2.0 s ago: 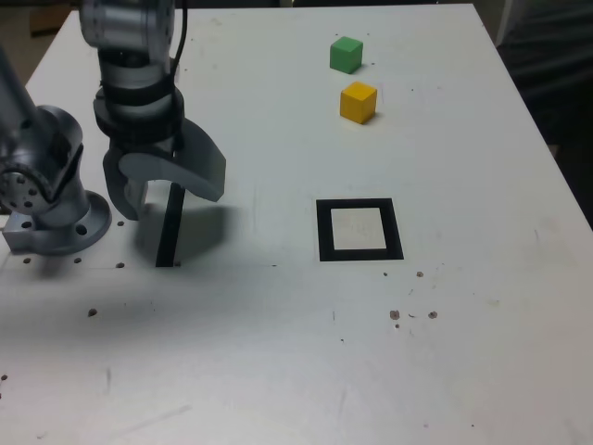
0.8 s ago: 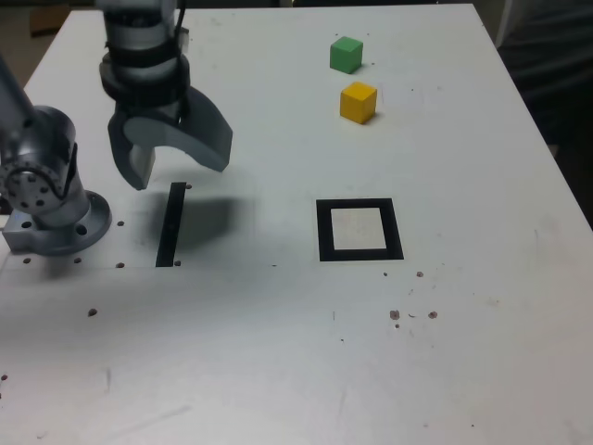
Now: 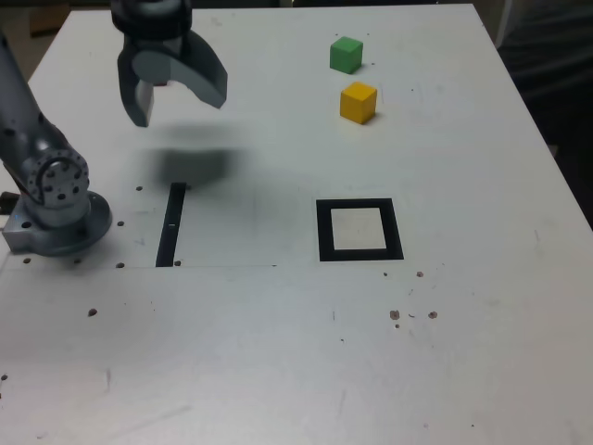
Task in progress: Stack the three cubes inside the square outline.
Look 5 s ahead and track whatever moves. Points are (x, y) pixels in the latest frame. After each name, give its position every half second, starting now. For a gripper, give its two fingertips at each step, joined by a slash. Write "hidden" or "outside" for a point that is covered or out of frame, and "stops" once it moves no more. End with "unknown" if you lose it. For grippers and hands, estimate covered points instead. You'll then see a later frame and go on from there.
red cube: (153, 69) (153, 69) (153, 69) (153, 69) (153, 69) (153, 69) (154, 70) (161, 71) (188, 58) (219, 79) (254, 104)
gripper: (224, 126)/(151, 119) (207, 101)/(138, 94) (193, 90)/(128, 86) (179, 84)/(117, 83) (186, 79)/(130, 79) (157, 81)/(135, 81) (155, 80)/(137, 80) (168, 81)/(149, 81) (200, 69)/(180, 69) (234, 88)/(212, 88) (268, 112)/(245, 111)

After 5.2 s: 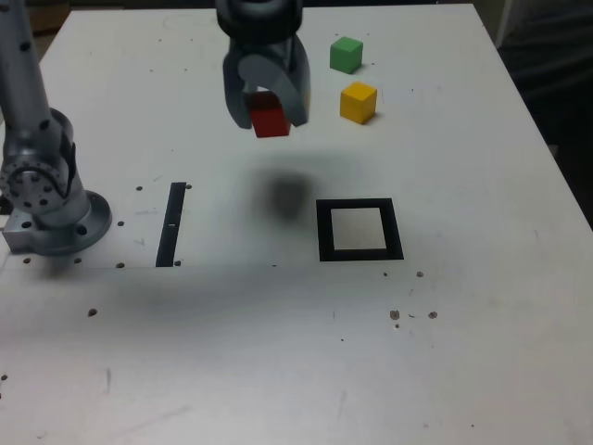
red cube: (268, 114) (299, 148) (316, 170) (333, 191) (347, 210) (351, 214) (354, 218) stops
gripper: (283, 124)/(259, 122) (312, 158)/(287, 155) (338, 181)/(313, 178) (356, 205)/(332, 201) (357, 218)/(329, 213) (403, 225)/(328, 212) (392, 190)/(317, 178) (381, 131)/(310, 115) (377, 91)/(314, 67) (385, 113)/(329, 87) (361, 121)/(340, 110)

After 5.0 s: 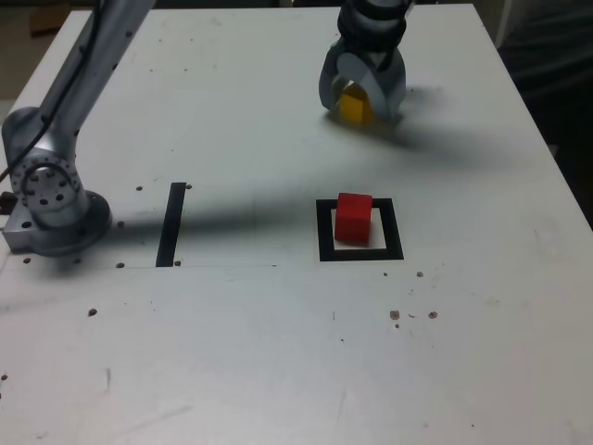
yellow cube: (359, 102) (357, 102) (357, 97) (356, 92) (351, 112) (350, 149) (348, 172) (351, 184) (356, 188) stops
gripper: (361, 121)/(340, 110) (359, 118)/(342, 109) (365, 120)/(347, 110) (376, 106)/(355, 97) (359, 125)/(336, 115) (360, 172)/(334, 166) (356, 191)/(329, 185) (405, 208)/(335, 195) (411, 212)/(330, 196) (366, 150)/(291, 136) (371, 96)/(302, 85)

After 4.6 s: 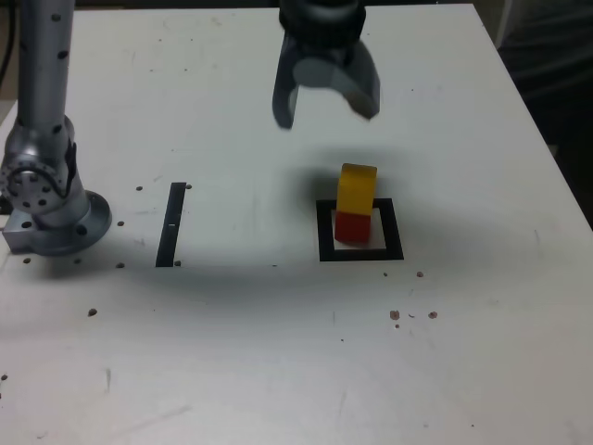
green cube: hidden (347, 55) (347, 55) (347, 55) (347, 54) (348, 49) (349, 45) (355, 43) (348, 52) (324, 80) (325, 113)
gripper: (366, 134)/(291, 119) (372, 89)/(303, 79) (366, 51)/(304, 32) (373, 44)/(319, 23) (371, 69)/(327, 49) (349, 66)/(333, 58) (347, 70)/(333, 63) (356, 60)/(340, 54) (363, 63)/(345, 56) (325, 101)/(305, 93) (336, 136)/(313, 128)

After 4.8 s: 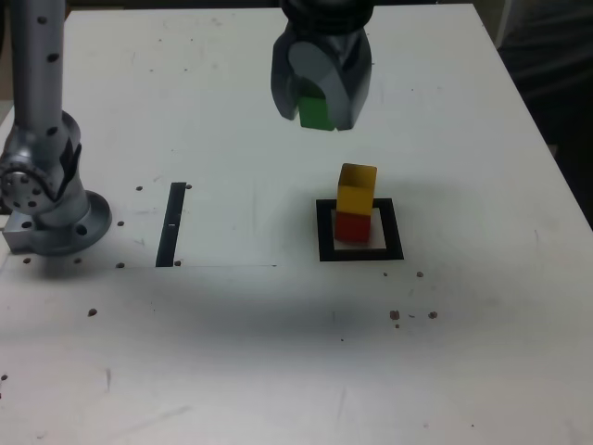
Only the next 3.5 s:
green cube: (320, 105) (332, 125) (344, 146) (352, 162) (354, 168) stops
gripper: (328, 125)/(306, 117) (342, 151)/(318, 142) (354, 172)/(330, 163) (412, 193)/(330, 161) (407, 189)/(327, 157) (352, 155)/(268, 129) (261, 185)/(179, 164) (228, 220)/(146, 203)

